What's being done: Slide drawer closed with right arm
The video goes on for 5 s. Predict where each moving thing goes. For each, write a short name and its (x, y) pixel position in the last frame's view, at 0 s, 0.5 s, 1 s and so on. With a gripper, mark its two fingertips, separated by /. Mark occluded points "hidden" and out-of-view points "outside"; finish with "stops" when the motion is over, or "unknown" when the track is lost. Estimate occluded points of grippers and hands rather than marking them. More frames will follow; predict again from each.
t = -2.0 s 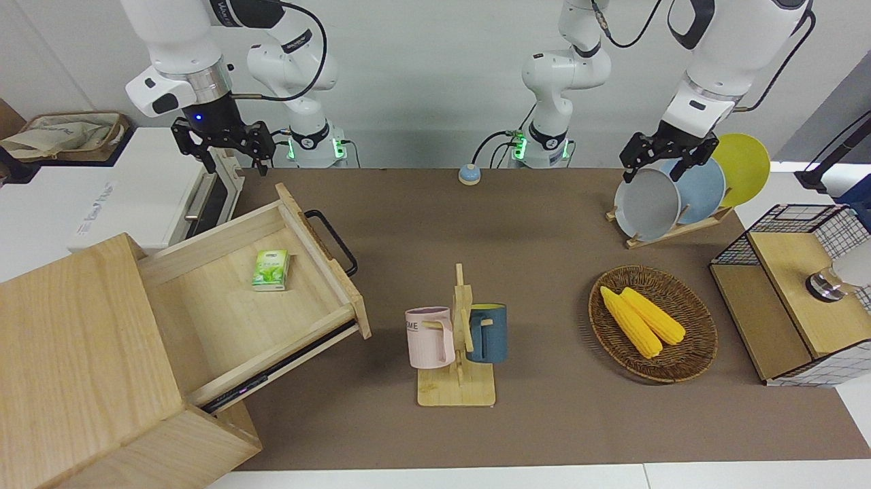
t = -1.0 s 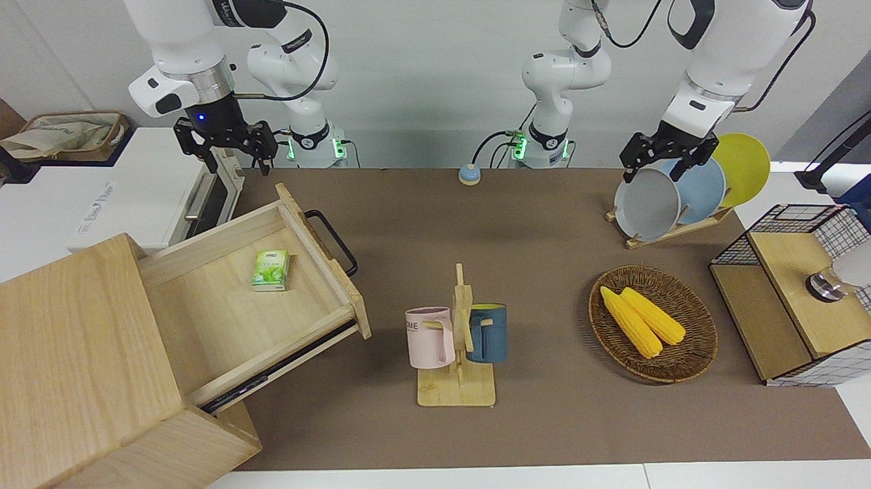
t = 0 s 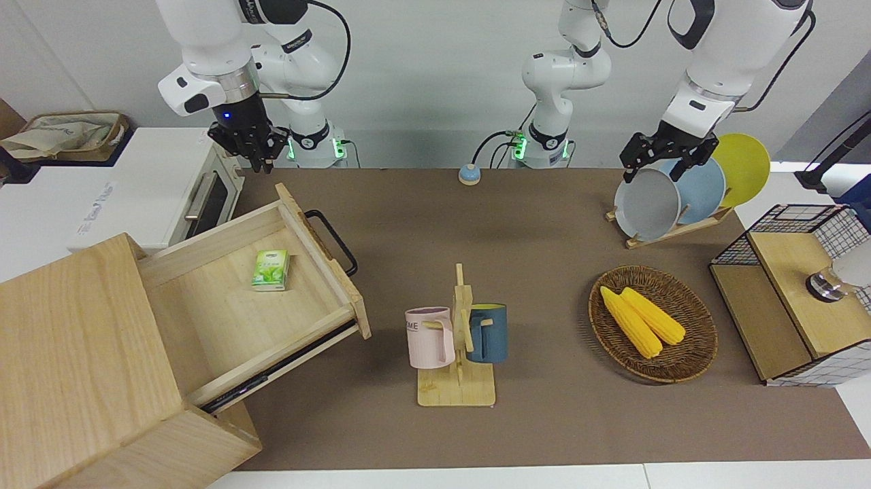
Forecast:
robot's right gripper: (261, 169)/(271, 170) (290, 163)/(290, 163) (325, 166)/(326, 167) (354, 187)/(354, 187) (359, 201)/(359, 201) (361, 213)/(361, 213) (361, 226)/(361, 226) (355, 236)/(355, 236) (352, 238)/(352, 238) (352, 244)/(352, 244) (347, 247)/(348, 247)

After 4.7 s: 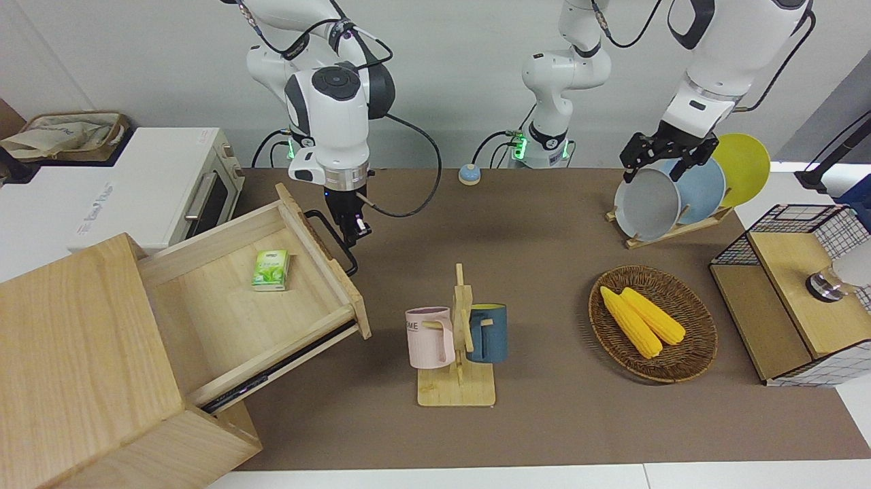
wooden drawer with black handle: (248, 296) (243, 298) (225, 307) (204, 316) (180, 328) (153, 340) (126, 353) (100, 365) (92, 369) stops
small green box: (271, 270) (266, 273) (249, 281) (228, 291) (203, 303) (177, 316) (151, 328) hidden hidden hidden hidden
robot's right gripper: (352, 245)/(352, 245) (343, 249)/(343, 250) (331, 259)/(331, 259) (313, 268)/(313, 268) (285, 278)/(285, 278) (257, 287)/(257, 288) (234, 295)/(235, 295) (210, 299)/(210, 299) (202, 300)/(202, 301) stops

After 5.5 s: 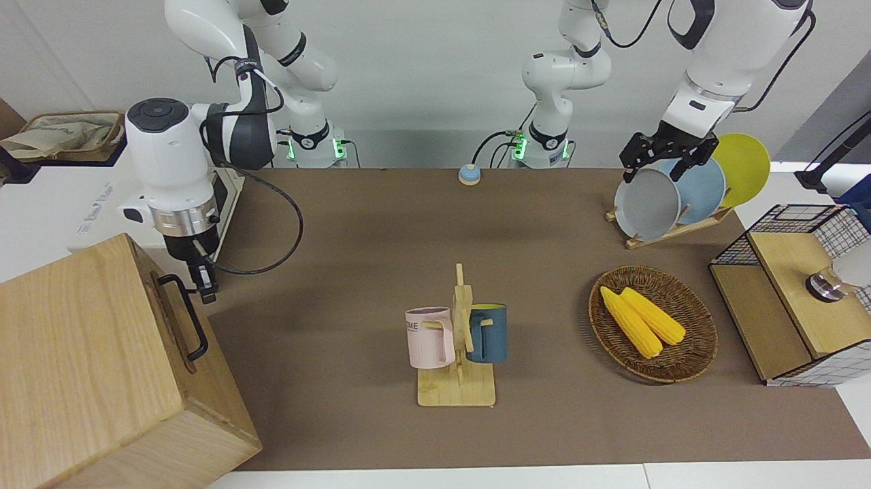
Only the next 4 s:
robot's right gripper: (211, 301)/(211, 301) (250, 281)/(251, 281) (264, 248)/(265, 248) (275, 221)/(275, 221) (262, 204)/(290, 205) (254, 191)/(302, 188) (247, 183)/(296, 178) (243, 181)/(291, 177) (239, 181)/(288, 177)

